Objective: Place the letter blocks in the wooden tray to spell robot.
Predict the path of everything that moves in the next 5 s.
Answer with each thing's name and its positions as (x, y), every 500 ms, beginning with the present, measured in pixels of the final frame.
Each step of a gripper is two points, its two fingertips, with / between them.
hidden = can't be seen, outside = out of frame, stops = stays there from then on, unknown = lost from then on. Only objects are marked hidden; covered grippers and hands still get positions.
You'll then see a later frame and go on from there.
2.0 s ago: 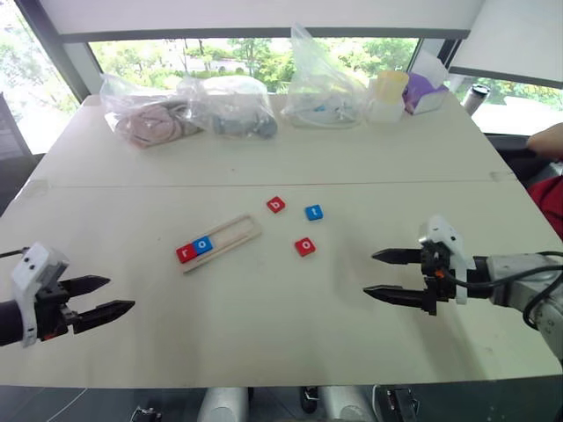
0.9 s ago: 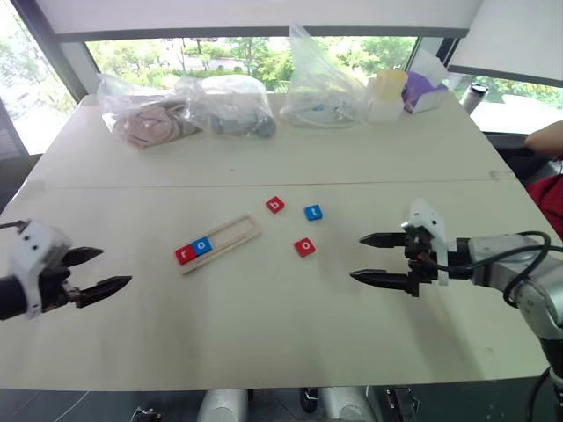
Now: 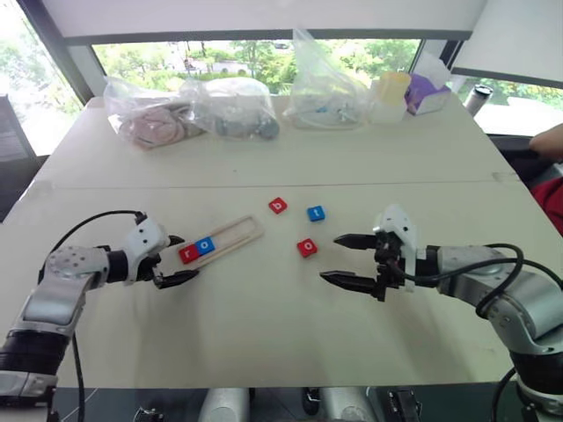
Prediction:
wooden tray: (221, 244) (226, 250) (264, 278) (270, 279) (270, 276) (269, 265) (264, 257) (258, 258) (258, 258) (263, 258) (255, 257)
red letter r block: (189, 254) (194, 260) (230, 273) (240, 273) (240, 271) (239, 262) (234, 254) (228, 255) (227, 256) (233, 255) (226, 255)
blue letter o block: (205, 246) (212, 252) (250, 273) (258, 274) (258, 271) (257, 262) (252, 253) (246, 254) (245, 256) (250, 255) (243, 254)
red letter b block: (277, 206) (279, 206) (278, 206) (276, 206) (276, 206) (276, 206) (273, 206) (266, 206) (274, 202) (323, 178) (349, 236)
red letter o block: (307, 248) (308, 248) (307, 248) (305, 248) (305, 246) (305, 241) (301, 234) (295, 234) (294, 234) (300, 235) (292, 232)
blue letter t block: (316, 214) (318, 214) (316, 213) (315, 213) (315, 213) (314, 213) (311, 213) (304, 212) hidden (311, 213) (300, 210)
left gripper: (185, 240)/(200, 272) (193, 250)/(203, 278) (231, 258)/(225, 296) (239, 259)/(233, 298) (239, 256)/(236, 293) (237, 248)/(236, 282) (228, 239)/(228, 275) (197, 240)/(202, 275) (179, 205)/(205, 231) (192, 203)/(220, 227) (218, 204)/(242, 229)
right gripper: (333, 240)/(319, 274) (333, 238)/(318, 270) (338, 239)/(321, 268) (342, 236)/(323, 264) (341, 232)/(321, 259) (341, 232)/(321, 258) (330, 223)/(310, 250) (284, 191)/(264, 216) (272, 185)/(258, 204) (323, 165)/(310, 180) (349, 220)/(339, 235)

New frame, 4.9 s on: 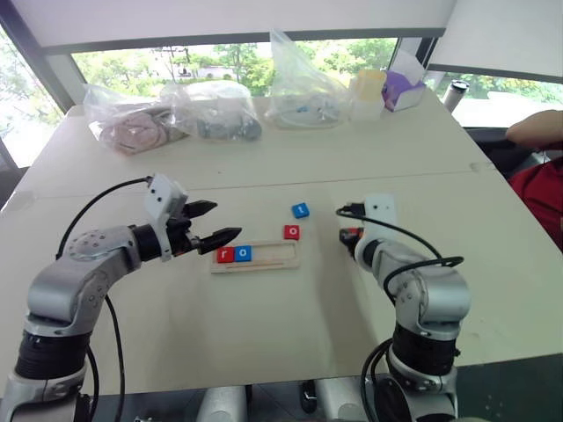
red letter b block: (350, 235) (347, 241) (344, 242) (345, 244) (296, 225) (268, 239) (262, 249) stops
left gripper: (217, 204)/(242, 229) (219, 206)/(242, 231) (220, 229)/(234, 265) (216, 237)/(232, 273) (185, 248)/(200, 283) (173, 248)/(188, 283) (176, 245)/(193, 279) (179, 241)/(197, 274) (181, 240)/(198, 272) (182, 240)/(200, 273) (188, 238)/(206, 269)
right gripper: (349, 222)/(340, 236) (350, 215)/(336, 232) (353, 226)/(341, 257) (344, 233)/(337, 256) (293, 215)/(289, 236) (262, 224)/(260, 249) (254, 229)/(254, 262) (252, 227)/(251, 267) (257, 225)/(256, 264) (259, 211)/(256, 253) (272, 195)/(264, 235)

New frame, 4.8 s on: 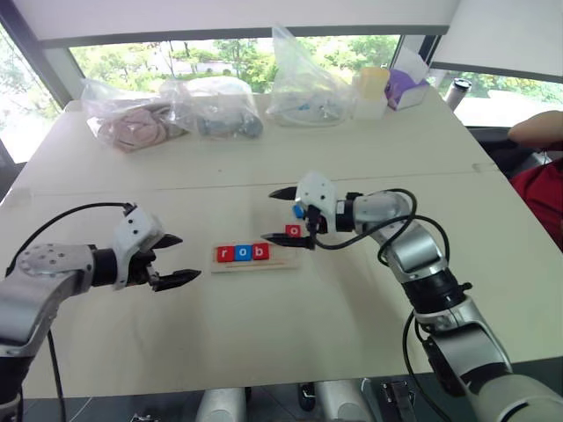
red letter o block: (293, 231) (291, 231) (290, 231) (299, 227) (326, 233) (343, 253) (345, 256) (325, 244) (302, 230) (278, 239) (281, 251)
left gripper: (183, 240)/(201, 272) (195, 235)/(214, 266) (208, 230)/(226, 260) (210, 231)/(229, 259) (217, 225)/(236, 255) (229, 222)/(244, 257) (229, 238)/(238, 277) (210, 244)/(221, 280) (186, 248)/(200, 282) (179, 246)/(196, 279) (184, 250)/(201, 281)
right gripper: (268, 195)/(261, 236) (277, 196)/(268, 233) (285, 197)/(275, 230) (287, 201)/(286, 227) (318, 208)/(314, 231) (351, 226)/(335, 244) (362, 207)/(342, 235) (339, 224)/(329, 252) (309, 218)/(302, 240) (282, 229)/(279, 249) (284, 241)/(283, 260)

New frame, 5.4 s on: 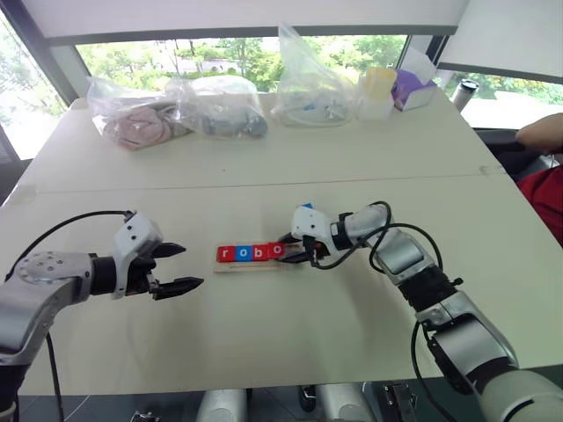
blue letter t block: (305, 211) (305, 211) hidden (306, 210) (324, 217) (350, 232) (347, 242) (347, 242) (344, 240) (328, 240) (305, 247)
left gripper: (186, 249)/(204, 280) (186, 247)/(204, 277) (187, 216)/(209, 246) (193, 189)/(217, 217) (204, 197)/(226, 225) (215, 202)/(235, 230) (220, 207)/(238, 238) (223, 232)/(235, 269) (209, 233)/(225, 268) (203, 236)/(219, 271) (204, 240)/(220, 275)
right gripper: (278, 240)/(277, 259) (272, 232)/(273, 267) (285, 207)/(278, 237) (300, 195)/(292, 218) (323, 206)/(317, 227) (354, 214)/(344, 233) (358, 210)/(347, 234) (355, 222)/(347, 257) (341, 225)/(338, 253) (326, 231)/(324, 250) (303, 237)/(302, 257)

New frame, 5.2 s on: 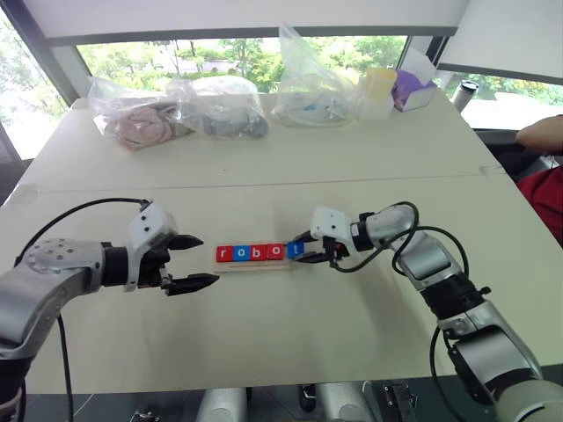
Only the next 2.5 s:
left gripper: (204, 242)/(220, 277) (204, 241)/(221, 275) (202, 239)/(220, 273) (202, 238)/(220, 271) (202, 237)/(221, 270) (184, 248)/(204, 277)
right gripper: (293, 240)/(293, 259) (288, 239)/(287, 258) (290, 218)/(286, 251) (299, 209)/(291, 242) (299, 210)/(290, 242) (321, 210)/(308, 242)

